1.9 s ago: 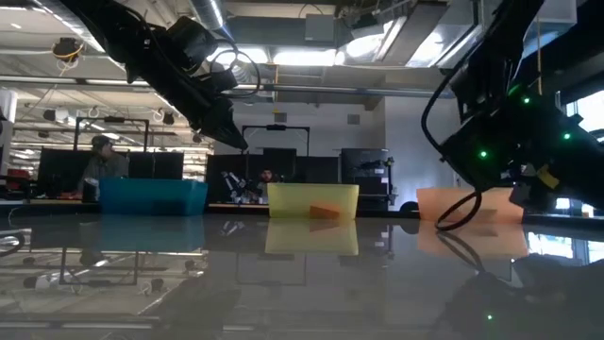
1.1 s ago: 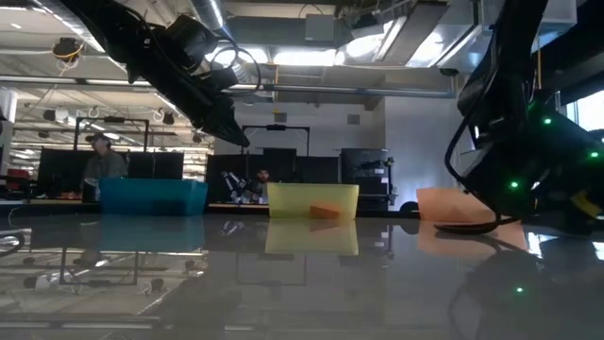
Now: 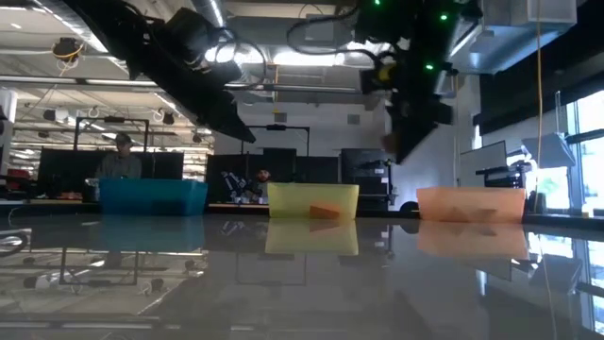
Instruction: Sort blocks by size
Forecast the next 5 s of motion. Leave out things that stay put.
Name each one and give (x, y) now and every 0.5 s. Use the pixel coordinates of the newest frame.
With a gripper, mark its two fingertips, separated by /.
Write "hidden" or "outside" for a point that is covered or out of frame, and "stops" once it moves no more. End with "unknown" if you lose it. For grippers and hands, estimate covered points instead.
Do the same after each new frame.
small brown block: (392, 144) (325, 114) (305, 99) (296, 82) (293, 69) (289, 86) (223, 136) (187, 164) (173, 178) hidden hidden
robot's left gripper: (249, 140)/(254, 142) (281, 102)/(276, 108) (297, 86)/(289, 102) (305, 75)/(297, 94) (308, 71)/(303, 85) (304, 83)/(302, 91) (223, 138)/(227, 143) (174, 178)/(182, 181) (172, 166)/(187, 169) (215, 118)/(224, 112) (216, 91)/(223, 78)
robot's right gripper: (397, 162)/(393, 155) (321, 127)/(321, 129) (299, 100)/(297, 107) (290, 89)/(289, 97) (285, 77)/(283, 87) (309, 73)/(308, 87) (384, 69)/(384, 78) (390, 95)/(389, 100) (392, 100)/(391, 104) (413, 105)/(410, 113) (458, 98)/(447, 107)

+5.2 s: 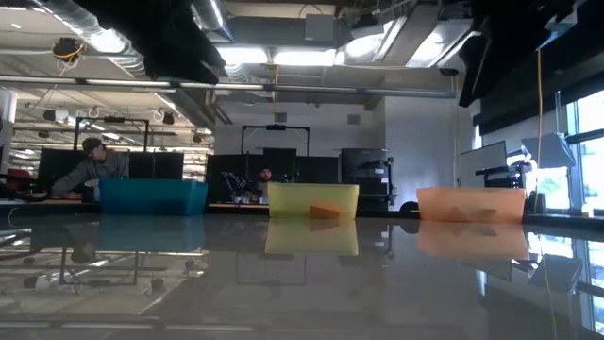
yellow block: hidden hidden hidden hidden hidden hidden (587, 228) (508, 193) (428, 159) (338, 128) (320, 143)
robot's left gripper: (218, 81)/(224, 66) (225, 41)/(221, 14) (227, 48)/(226, 23) (228, 52)/(228, 27) (228, 53)/(228, 29) (228, 53)/(228, 29) (228, 54)/(228, 30) (226, 63)/(225, 41) (229, 48)/(228, 29) (214, 69)/(226, 65) (225, 98)/(233, 94)
robot's right gripper: (477, 97)/(463, 105) (601, 144)/(563, 143) outside outside outside outside outside/(585, 237) (560, 237)/(537, 233) (473, 184)/(461, 185) (332, 131)/(333, 131) (312, 143)/(315, 142)

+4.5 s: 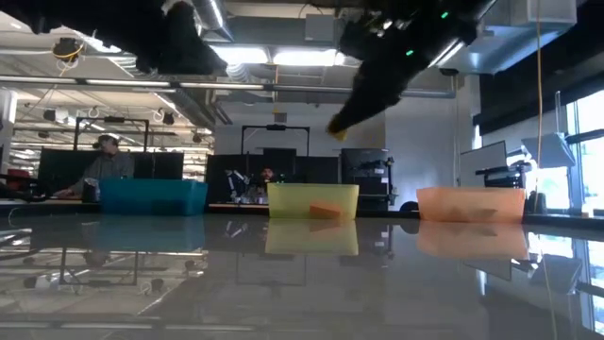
yellow block: (338, 128) (320, 143) (302, 117) (292, 82) (282, 47) (272, 12) (270, 21) (269, 29) (269, 34) (270, 38) (227, 111)
robot's left gripper: (214, 69)/(226, 65) (225, 98)/(233, 94) (234, 105)/(238, 97) (246, 69)/(242, 40) (260, 47)/(253, 13) (274, 37)/(264, 1) (274, 36)/(264, 1) (279, 44)/(270, 9) (279, 39)/(275, 19) (278, 39)/(275, 23) (239, 116)/(245, 114)
robot's right gripper: (332, 131)/(333, 131) (312, 143)/(315, 142) (294, 117)/(297, 118) (267, 61)/(268, 58) (261, 21)/(263, 18) (262, 24)/(264, 21) (262, 35)/(265, 32) (261, 31)/(264, 27) (262, 34)/(263, 30) (273, 15)/(284, 10) (339, 81)/(347, 74)

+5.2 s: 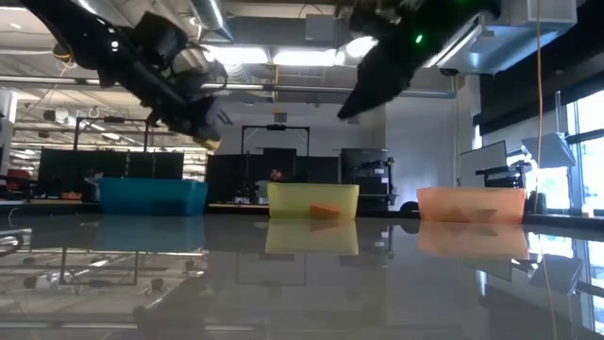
yellow block: (210, 140) (177, 168) hidden hidden hidden hidden hidden hidden hidden hidden hidden
robot's left gripper: (213, 138)/(221, 138) (176, 171)/(186, 173) (172, 172)/(187, 174) (207, 140)/(218, 140) (218, 141)/(227, 137) (215, 146)/(226, 139) (211, 145)/(224, 140) (211, 144)/(224, 140) (214, 141)/(226, 137) (220, 132)/(231, 128) (233, 115)/(239, 115)
robot's right gripper: (340, 118)/(347, 112) (339, 162)/(344, 152) (340, 164)/(344, 155) (361, 162)/(363, 156) (546, 128)/(532, 139) outside outside outside outside (536, 164)/(525, 164) (366, 132)/(363, 136)

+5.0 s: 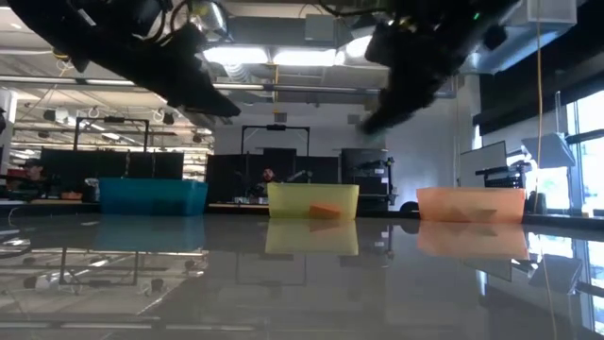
green block: (374, 129) (324, 85) (293, 79) (269, 88) (247, 98) (225, 108) (190, 151) hidden hidden hidden hidden
robot's left gripper: (233, 115)/(239, 115) (257, 72)/(257, 85) (289, 69)/(285, 92) (292, 69)/(289, 87) (290, 69)/(288, 81) (236, 106)/(237, 114) (184, 160)/(190, 165) (174, 165)/(185, 174) (231, 125)/(237, 124) (247, 119)/(247, 116) (248, 116)/(246, 110)
robot's right gripper: (366, 132)/(363, 136) (312, 69)/(309, 81) (280, 71)/(279, 84) (272, 67)/(271, 82) (276, 60)/(273, 82) (317, 107)/(325, 125) (319, 118)/(329, 134) (319, 119)/(329, 134) (320, 120)/(328, 134) (382, 92)/(378, 112) (591, 115)/(544, 142)

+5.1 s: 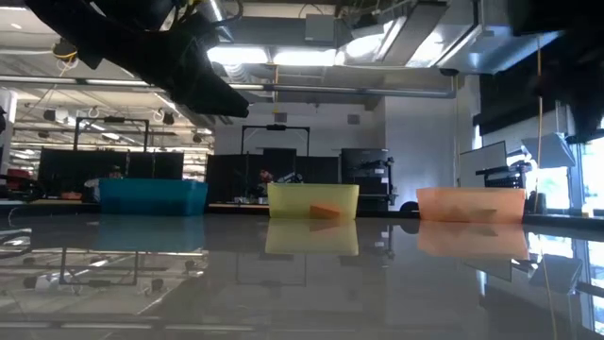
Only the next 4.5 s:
pinkish tan block: hidden hidden hidden hidden hidden hidden hidden (457, 151) (361, 110) (298, 70)
robot's left gripper: (248, 115)/(247, 109) (247, 117)/(247, 109) (246, 118)/(247, 110) (246, 118)/(247, 111) (242, 126)/(242, 118) (242, 125)/(242, 118) (242, 124)/(244, 116) (258, 85)/(256, 78) (260, 68)/(257, 73) (269, 58)/(265, 76)
robot's right gripper: outside/(586, 140) outside outside outside outside outside outside (492, 173)/(479, 171) (326, 105)/(326, 112) (281, 49)/(281, 62)

